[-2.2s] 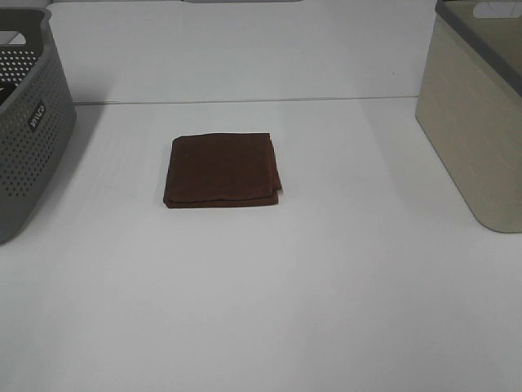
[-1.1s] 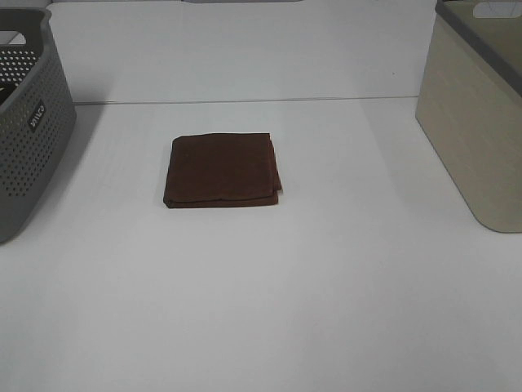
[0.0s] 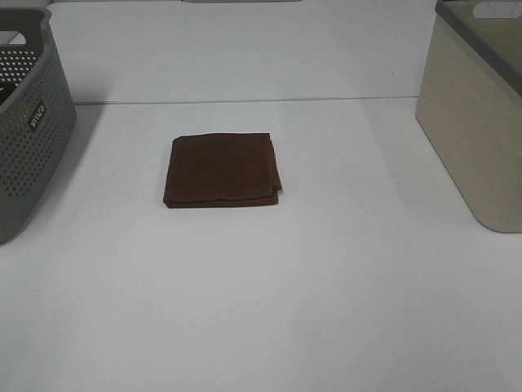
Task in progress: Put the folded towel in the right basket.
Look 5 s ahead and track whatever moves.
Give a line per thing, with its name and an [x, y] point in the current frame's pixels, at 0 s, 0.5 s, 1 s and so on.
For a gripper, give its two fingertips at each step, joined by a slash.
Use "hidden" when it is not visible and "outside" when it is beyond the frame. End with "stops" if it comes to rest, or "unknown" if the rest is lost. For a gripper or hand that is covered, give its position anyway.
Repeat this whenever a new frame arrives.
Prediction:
black robot gripper: outside outside outside outside outside outside outside [309, 89]/[351, 94] [285, 131]/[319, 143] [263, 154]/[292, 169] [255, 167]/[273, 173]

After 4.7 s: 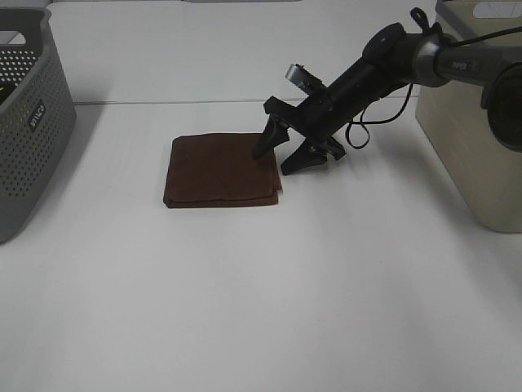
folded brown towel: [222, 170] [220, 171] [249, 136] [299, 79] [377, 32] [474, 22] hidden hidden hidden hidden hidden
black robot gripper: [255, 158]/[284, 173] [255, 171]/[267, 173] [264, 123]/[273, 124] [278, 67]/[285, 66] outside outside outside outside outside outside outside

